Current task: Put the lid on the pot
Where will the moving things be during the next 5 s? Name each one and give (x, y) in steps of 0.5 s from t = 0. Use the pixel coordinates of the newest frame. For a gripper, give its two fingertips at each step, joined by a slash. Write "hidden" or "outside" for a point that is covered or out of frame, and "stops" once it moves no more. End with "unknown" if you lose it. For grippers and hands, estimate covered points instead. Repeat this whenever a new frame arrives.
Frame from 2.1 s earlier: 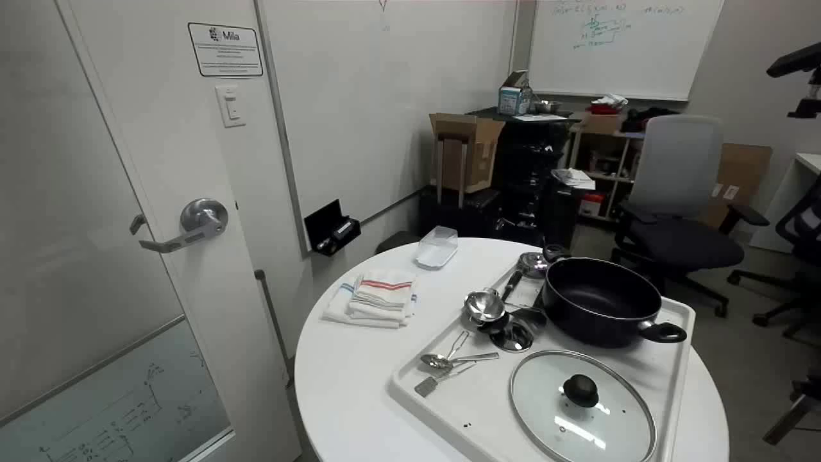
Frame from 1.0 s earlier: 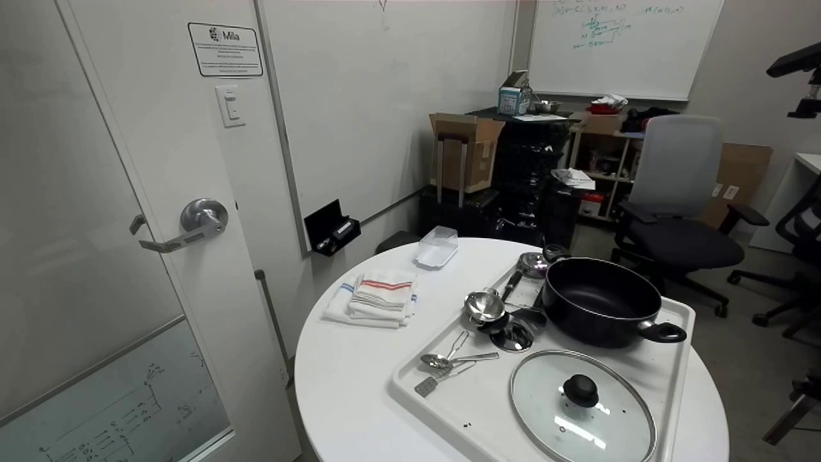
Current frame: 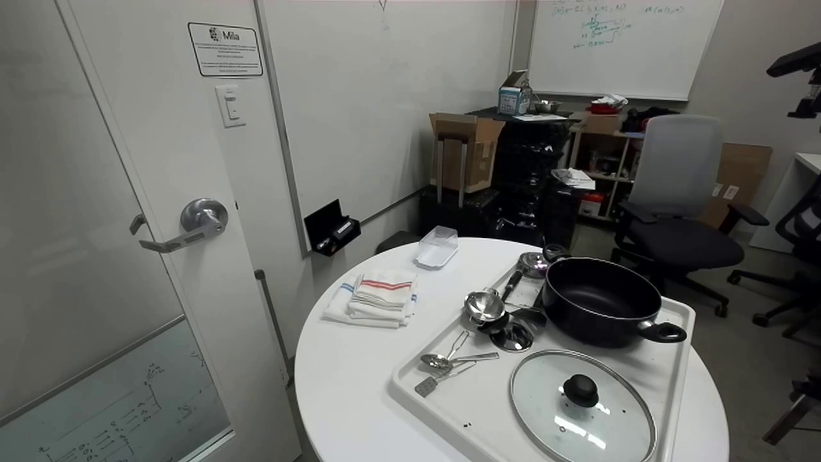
gripper: (817, 108)/outside (760, 148)/(768, 172) (714, 192)/(720, 217) (656, 229)/(656, 255) (622, 269)/(619, 297) (607, 292)/(604, 323) (603, 316)/(601, 349) (596, 343)/(596, 380) (580, 363)/(578, 402) (576, 364)/(572, 403) (585, 362)/(580, 400)

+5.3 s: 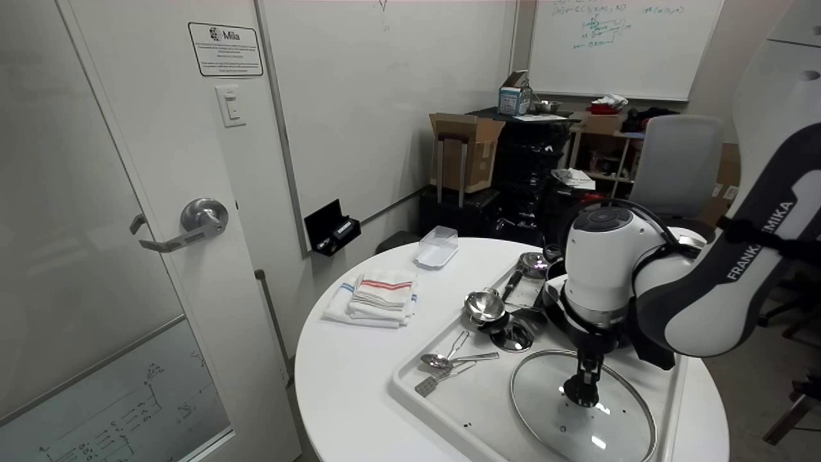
glass lid with black knob: (582, 408) (582, 406) (584, 408) (587, 405) (588, 380) (584, 334) (584, 296) (590, 272) (599, 261) (599, 266) (600, 269)
gripper: (588, 365)/(584, 403) (589, 378)/(587, 399) (589, 379)/(587, 399) (593, 378)/(592, 400) (595, 352)/(594, 372) (596, 310)/(591, 326) (598, 274)/(589, 285) (604, 251)/(593, 258) (614, 243)/(602, 249) (613, 248)/(599, 255) (613, 253)/(599, 260)

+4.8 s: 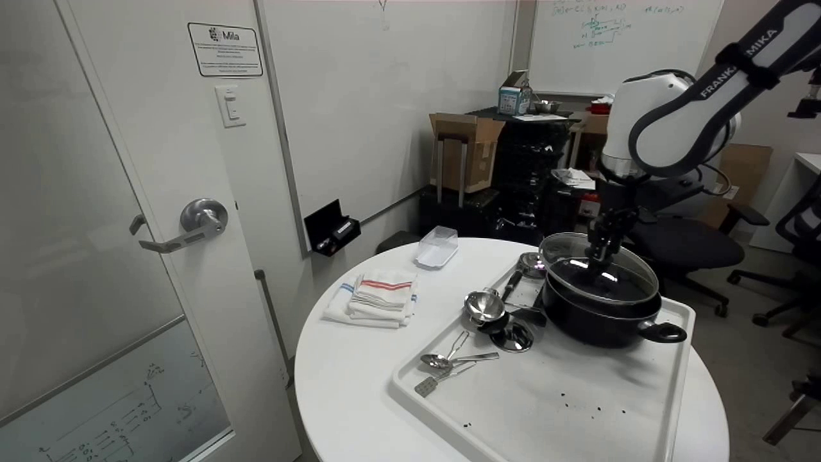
glass lid with black knob: (599, 268) (601, 269) (605, 274) (607, 279) (608, 281) (608, 282) (608, 283) (609, 286) stops
gripper: (612, 252)/(599, 258) (615, 254)/(602, 261) (617, 259)/(604, 266) (620, 264)/(607, 271) (621, 265)/(608, 273) (621, 267)/(608, 274) (621, 268)/(608, 275) (621, 270)/(608, 277) (623, 272)/(610, 280) (624, 269)/(605, 279) (623, 259)/(597, 273)

